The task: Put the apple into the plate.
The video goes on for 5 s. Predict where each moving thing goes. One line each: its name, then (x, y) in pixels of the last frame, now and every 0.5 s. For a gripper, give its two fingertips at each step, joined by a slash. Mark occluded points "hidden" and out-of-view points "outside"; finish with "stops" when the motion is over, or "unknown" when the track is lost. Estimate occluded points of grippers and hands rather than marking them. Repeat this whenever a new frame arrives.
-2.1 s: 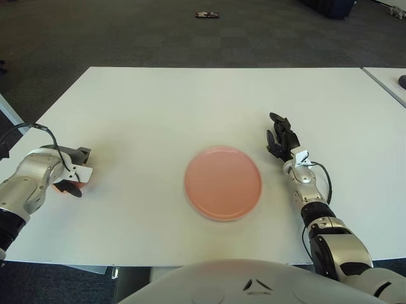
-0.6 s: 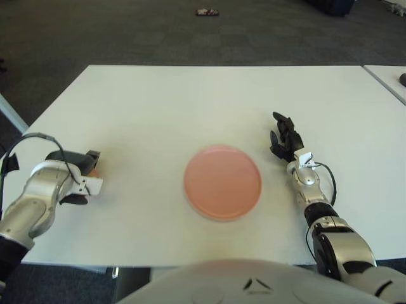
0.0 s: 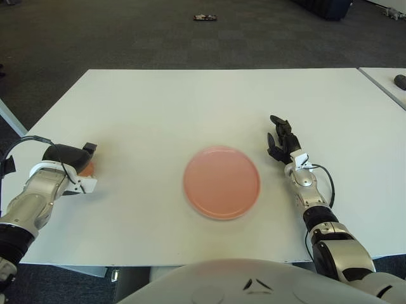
red-yellow apple: (79, 171) (80, 171) (85, 169) (93, 166) (101, 163) (106, 147) (111, 134) (120, 119) (139, 111) (170, 113) (197, 117)
left gripper: (81, 191)/(91, 158) (80, 193)/(93, 160) (84, 191)/(99, 159) (91, 186)/(108, 155) (98, 181)/(117, 151) (108, 166)/(119, 134) (115, 154)/(122, 120) (124, 140)/(133, 104) (141, 133)/(153, 96) (168, 135)/(186, 99) (192, 138)/(214, 104)

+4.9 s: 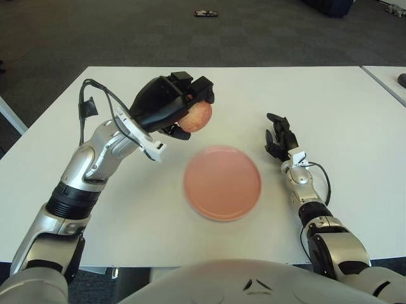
red-yellow apple: (194, 115) (207, 124) (216, 132) (218, 138) (219, 144) (219, 151) (217, 161) (212, 169) (211, 172) (214, 166) (216, 165)
left gripper: (190, 137)/(212, 102) (201, 144)/(225, 112) (209, 151)/(233, 121) (211, 157)/(234, 128) (213, 163)/(236, 135) (213, 171)/(236, 143) (210, 179)/(234, 153) (204, 187)/(229, 163) (202, 189)/(228, 166) (206, 184)/(231, 160) (208, 184)/(231, 157)

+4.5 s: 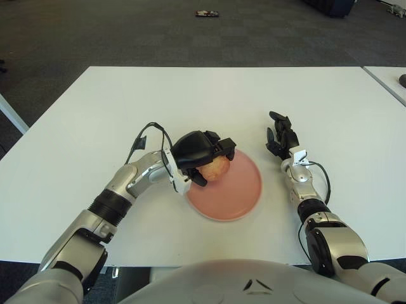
red-yellow apple: (214, 166) (216, 165) (217, 164) (219, 163) (217, 162) (214, 163) (210, 165) (206, 167) (200, 165) stops
left gripper: (206, 184)/(231, 160) (208, 184)/(231, 157) (210, 183)/(232, 154) (211, 182)/(232, 152) (210, 181)/(231, 150) (208, 181)/(231, 149) (205, 180)/(232, 149) (202, 180)/(234, 148) (202, 177)/(237, 139) (202, 163)/(233, 120) (191, 128)/(205, 77)

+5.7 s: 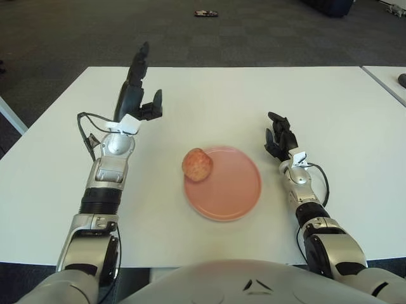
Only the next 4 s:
left gripper: (160, 90)/(147, 42) (143, 87)/(122, 52) (146, 110)/(127, 83) (157, 141)/(142, 118) (160, 146)/(148, 123) (162, 146)/(150, 124) stops

